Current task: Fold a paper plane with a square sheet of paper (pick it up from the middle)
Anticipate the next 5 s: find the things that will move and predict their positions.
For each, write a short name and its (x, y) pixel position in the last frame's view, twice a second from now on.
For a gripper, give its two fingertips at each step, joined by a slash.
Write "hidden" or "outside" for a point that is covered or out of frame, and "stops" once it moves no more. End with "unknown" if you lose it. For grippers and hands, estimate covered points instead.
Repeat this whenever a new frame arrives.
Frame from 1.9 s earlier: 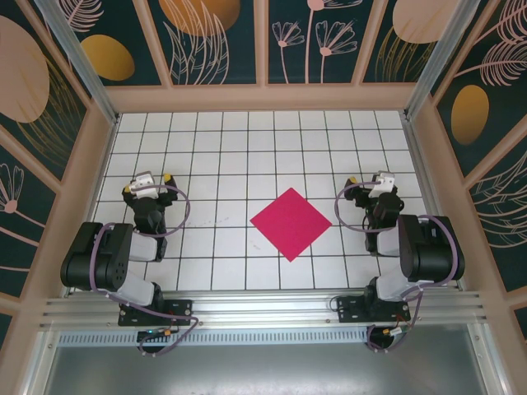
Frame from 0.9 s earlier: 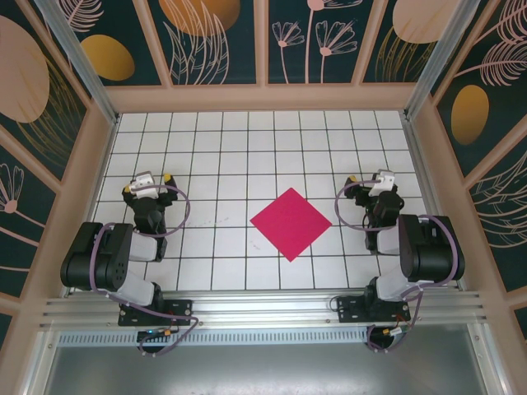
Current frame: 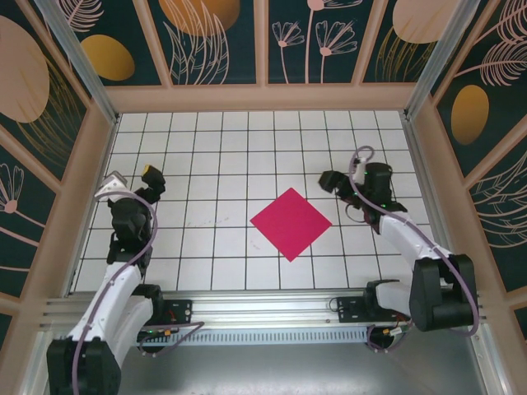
red square paper sheet: (291, 223) (291, 223) (287, 220) (277, 213) (271, 208) (274, 211) (278, 214) stops
robot's left gripper: (124, 184)/(148, 167) (169, 207)/(187, 194) (174, 212)/(192, 200) (176, 214)/(194, 202) (177, 216)/(196, 204) (180, 215)/(199, 203) (191, 217)/(209, 207) (199, 216)/(218, 207) stops
robot's right gripper: (322, 178)/(338, 186) (282, 214)/(299, 220) (272, 207)/(290, 214) (255, 203)/(273, 202) (246, 211)/(265, 210) (250, 225)/(269, 224) (256, 215)/(279, 214) (263, 206)/(286, 207) (263, 208)/(287, 209) stops

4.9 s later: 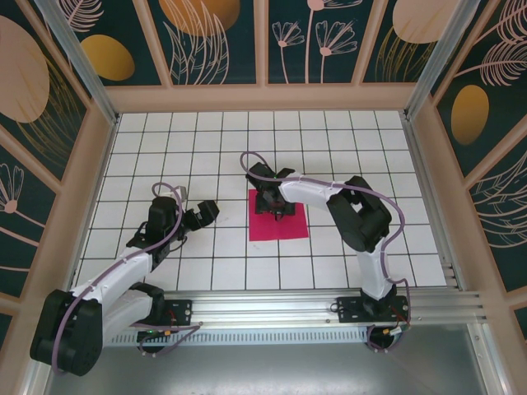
red square paper sheet: (278, 214) (276, 213) (272, 209) (273, 204) (285, 216) stops
robot's left gripper: (195, 215)/(215, 206) (195, 215)/(215, 206) (195, 215)/(215, 207) (197, 212)/(216, 202) (201, 212)/(220, 202) (221, 205)/(236, 200) (234, 203)/(249, 200) stops
robot's right gripper: (265, 210)/(286, 210) (268, 209)/(281, 209) (261, 200)/(270, 201) (271, 195)/(277, 199) (284, 210)/(295, 216) (290, 208)/(305, 215) (291, 212)/(306, 217) (293, 213)/(308, 218) stops

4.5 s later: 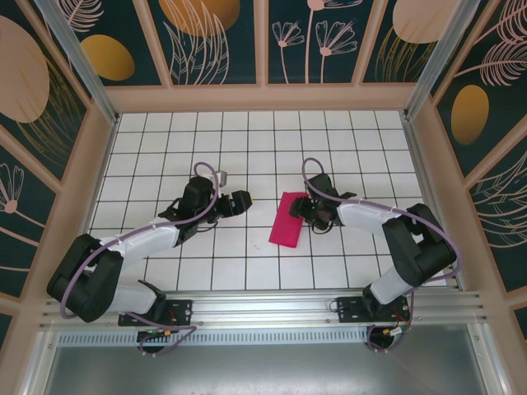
robot's left gripper: (235, 202)/(251, 199) (235, 202)/(251, 199) (235, 202)/(251, 199) (236, 204)/(251, 200) (237, 206)/(251, 202) (257, 202)/(257, 202) (273, 208)/(273, 208) (280, 211)/(280, 211) stops
robot's right gripper: (294, 213)/(311, 221) (293, 213)/(310, 221) (293, 212)/(311, 221) (292, 213)/(311, 221) (292, 213)/(311, 221) (292, 214)/(311, 221) (292, 214)/(311, 221) (292, 214)/(311, 222) (292, 215)/(311, 222) (291, 213)/(310, 221) (296, 209)/(298, 210)

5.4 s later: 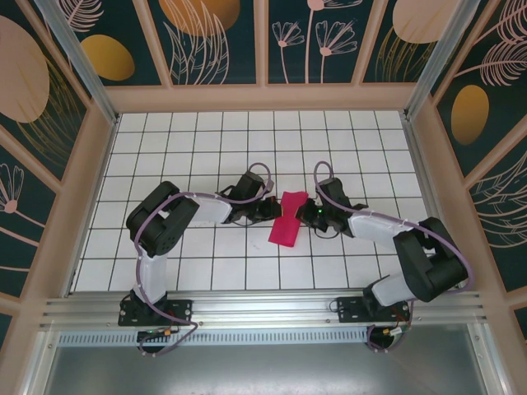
robot's right gripper: (297, 216)/(298, 216) (296, 217)/(296, 218) (297, 217)/(298, 217) (296, 220)/(296, 220) (298, 227)/(299, 227) (296, 226)/(297, 226) (298, 236)/(298, 236) (294, 234)/(295, 234) (292, 237)/(292, 237) (293, 246)/(293, 246) (293, 246)/(294, 246)

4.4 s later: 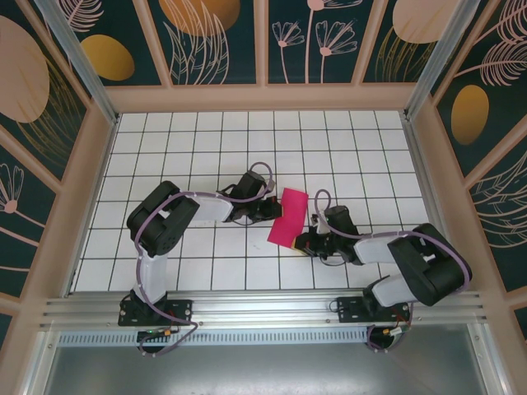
robot's right gripper: (292, 246)/(293, 246) (293, 244)/(293, 244) (301, 221)/(301, 221) (302, 223)/(302, 223) (301, 212)/(302, 212) (301, 217)/(301, 217) (302, 213)/(302, 213) (305, 205)/(305, 205) (306, 203)/(306, 203) (307, 200)/(307, 200) (309, 194)/(310, 194)

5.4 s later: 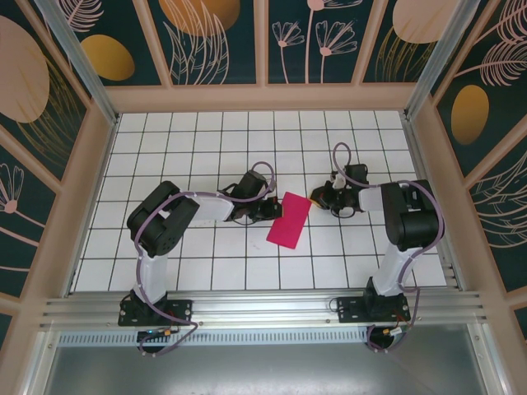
robot's left gripper: (281, 214)/(281, 214) (280, 214)/(280, 214) (272, 204)/(276, 203) (263, 206)/(267, 204) (258, 208)/(263, 206) (253, 211)/(259, 209) (259, 210)/(265, 208) (262, 210)/(268, 208) (265, 212)/(272, 209) (260, 221)/(268, 217) (266, 232)/(274, 227)
robot's right gripper: (310, 198)/(310, 199) (312, 188)/(314, 190) (303, 209)/(311, 214) (298, 213)/(306, 217) (289, 205)/(296, 208) (300, 200)/(308, 202) (299, 213)/(300, 213) (299, 219)/(300, 219) stops

